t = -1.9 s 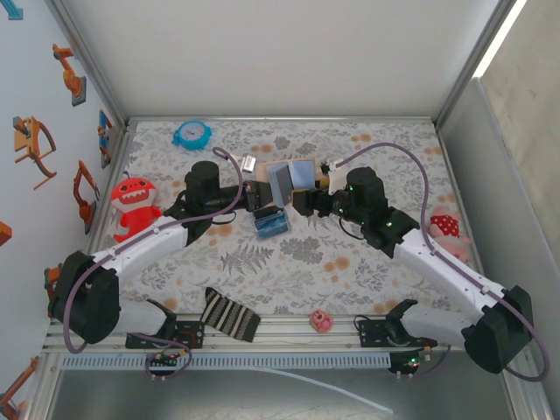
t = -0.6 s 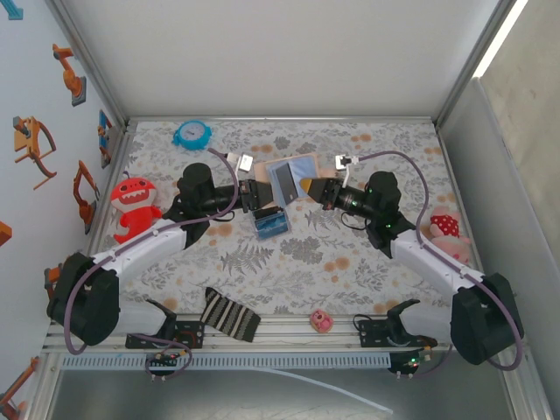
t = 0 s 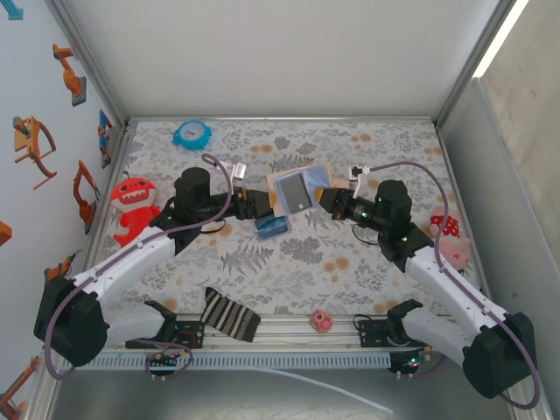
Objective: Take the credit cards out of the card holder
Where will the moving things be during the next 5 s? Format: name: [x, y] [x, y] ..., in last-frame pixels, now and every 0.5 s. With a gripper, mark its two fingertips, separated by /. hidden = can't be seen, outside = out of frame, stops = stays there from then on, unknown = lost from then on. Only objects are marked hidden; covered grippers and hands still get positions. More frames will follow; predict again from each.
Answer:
beige card holder with clear sleeves: [301, 190] [313, 210] [313, 220] [311, 235] [307, 240] [307, 233] [309, 230] [297, 242] [291, 249] stops
black credit card: [295, 192] [306, 213] [306, 224] [303, 238] [299, 242] [299, 235] [300, 231] [289, 244] [283, 250] stops
clear card stand with cards: [269, 215] [269, 215] [269, 215] [269, 214] [272, 208] [276, 201] stops
robot's left gripper: [265, 194]/[275, 197] [233, 215]/[260, 215] [230, 232]/[258, 235] [234, 237]/[261, 241] [238, 228]/[266, 230] [245, 219]/[272, 220] [257, 217]/[283, 217] [242, 217]/[269, 216] [233, 226]/[261, 228] [235, 231]/[265, 237] [244, 240]/[272, 246]
robot's right gripper: [316, 191]/[317, 191] [327, 211]/[328, 211] [326, 220]/[326, 220] [323, 237]/[323, 238] [317, 238]/[317, 239] [317, 232]/[318, 233] [319, 230]/[319, 231] [307, 242]/[307, 242] [302, 248]/[308, 252] [328, 230]/[335, 232] [305, 238]/[309, 239]

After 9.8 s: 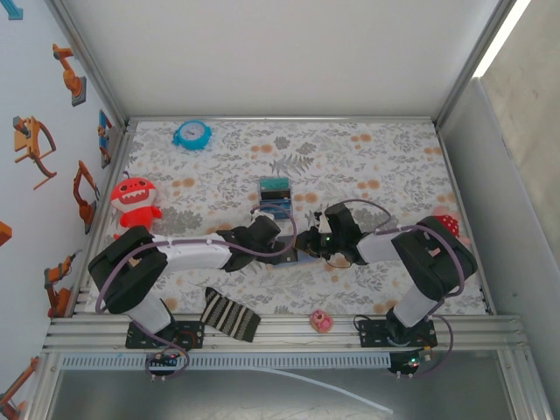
black credit card: [288, 249] [291, 249] [294, 248] [301, 245] [305, 235] [294, 209] [284, 197] [277, 192] [270, 187] stops
robot's left gripper: [250, 238]/[278, 246] [250, 238]/[278, 246] [250, 238]/[278, 246] [250, 238]/[278, 246] [250, 222]/[280, 228] [247, 202]/[273, 201] [263, 198]/[279, 195] [279, 197]/[284, 196] [280, 193]/[280, 193] [256, 182]/[256, 182] [264, 179]/[264, 180]
robot's right gripper: [293, 244]/[296, 246] [295, 245]/[295, 245] [299, 243]/[299, 243] [309, 241]/[309, 241] [313, 232]/[313, 232] [301, 204]/[301, 204] [295, 193]/[295, 193] [293, 192]/[293, 192] [294, 193]/[295, 194] [309, 197]/[312, 198] [330, 213]/[338, 215]

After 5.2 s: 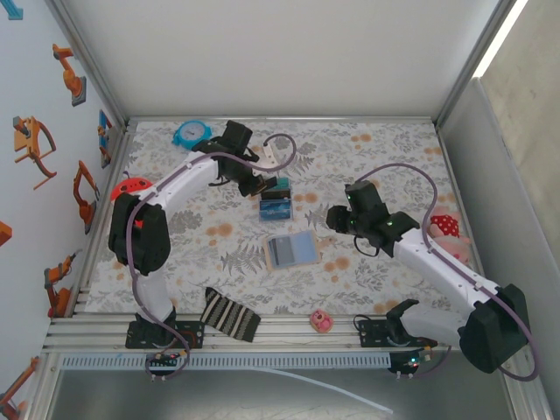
robot's left gripper: [264, 184]/[264, 185] [271, 186]/[272, 186] [279, 189]/[279, 189] [276, 189]/[276, 189] [269, 187]/[270, 189] [264, 177]/[268, 186] [241, 161]/[257, 176] [201, 177]/[233, 179] [184, 195]/[214, 187] stops
robot's right gripper: [331, 216]/[341, 218] [329, 212]/[342, 214] [330, 212]/[343, 214] [330, 211]/[343, 213] [330, 212]/[343, 213] [326, 214]/[338, 215] [295, 233]/[306, 232] [278, 250]/[291, 246] [277, 257]/[290, 252] [275, 258]/[288, 253] [280, 255]/[284, 253]

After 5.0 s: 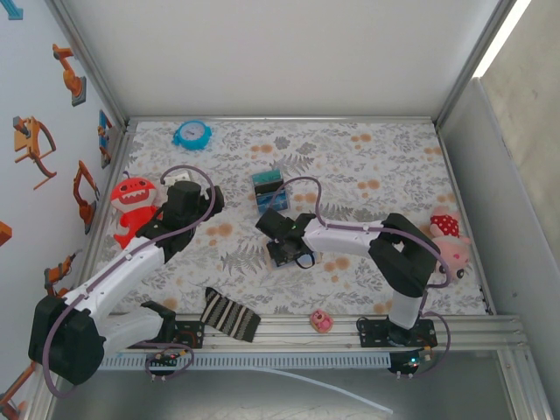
robot's left gripper: [183, 199]/[213, 189] [181, 196]/[211, 186] [184, 201]/[214, 192] [204, 218]/[234, 214] [236, 233]/[266, 238] [243, 237]/[271, 243] stops
robot's right gripper: [281, 255]/[284, 253] [288, 249]/[293, 247] [306, 246]/[313, 244] [311, 241]/[317, 240] [293, 240]/[297, 240] [292, 246]/[296, 246] stops

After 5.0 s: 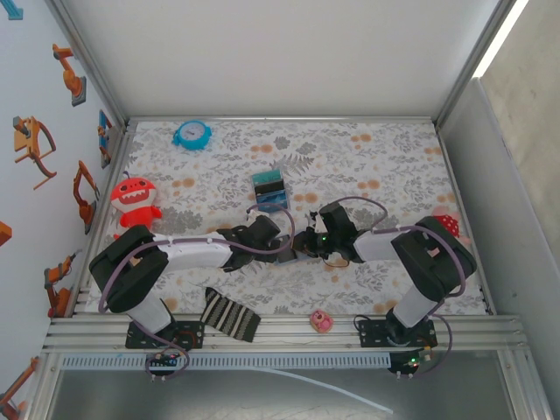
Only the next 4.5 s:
beige card holder with clear sleeves: [291, 246] [291, 244] [293, 244] [295, 245] [296, 246] [296, 245] [296, 244] [297, 244] [301, 245] [305, 246]
black credit card: [284, 249] [283, 247] [288, 245] [294, 245] [296, 245] [295, 243] [295, 241] [297, 239] [303, 238] [310, 237]
robot's left gripper: [245, 237]/[273, 244] [243, 237]/[272, 243] [243, 237]/[272, 243] [243, 236]/[272, 243] [245, 227]/[273, 236] [257, 224]/[285, 234] [256, 228]/[284, 239] [256, 228]/[283, 239] [254, 229]/[281, 240] [254, 221]/[283, 232]
robot's right gripper: [291, 245]/[293, 247] [291, 244]/[291, 244] [297, 242]/[297, 242] [304, 243]/[304, 243] [305, 241]/[305, 241] [304, 239]/[304, 239] [298, 238]/[299, 238] [295, 236]/[296, 237] [304, 236]/[304, 236] [315, 235]/[315, 235]

